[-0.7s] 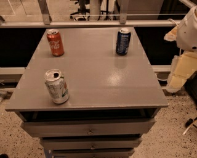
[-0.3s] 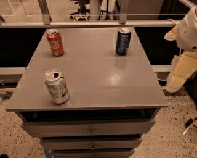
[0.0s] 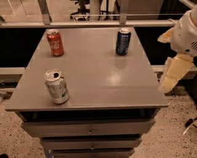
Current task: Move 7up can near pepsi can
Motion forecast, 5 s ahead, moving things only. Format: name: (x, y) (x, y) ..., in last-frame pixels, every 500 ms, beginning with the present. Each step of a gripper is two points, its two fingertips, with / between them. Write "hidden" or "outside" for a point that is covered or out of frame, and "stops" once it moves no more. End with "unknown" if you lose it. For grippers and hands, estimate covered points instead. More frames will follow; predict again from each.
silver 7up can: (57, 86) (57, 86) (57, 86) (57, 86) (57, 86) (57, 86) (57, 86) (57, 86) (57, 85) (61, 81) (75, 73)
white robot gripper with yellow fingers: (161, 90)/(159, 40) (134, 93)/(133, 49) (116, 95)/(116, 53) (106, 96)/(107, 55) (106, 97)/(107, 55) (89, 98)/(96, 58) (70, 100)/(79, 62) (55, 101)/(65, 66) (51, 96)/(61, 71) (55, 90)/(64, 72) (69, 82)/(79, 65)

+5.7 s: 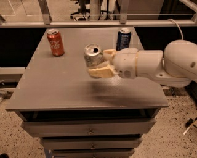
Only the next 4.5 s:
silver 7up can: (94, 61) (123, 47) (138, 39) (144, 39) (144, 40) (140, 42) (138, 44) (137, 45) stops
white robot gripper with yellow fingers: (88, 71)/(98, 54) (115, 56)/(127, 41) (129, 47)/(142, 35) (136, 45)/(148, 36) (136, 46)/(147, 37) (133, 46)/(144, 39) (131, 48)/(142, 40) (129, 49)/(141, 42) (127, 55)/(144, 39) (128, 60)/(147, 38)

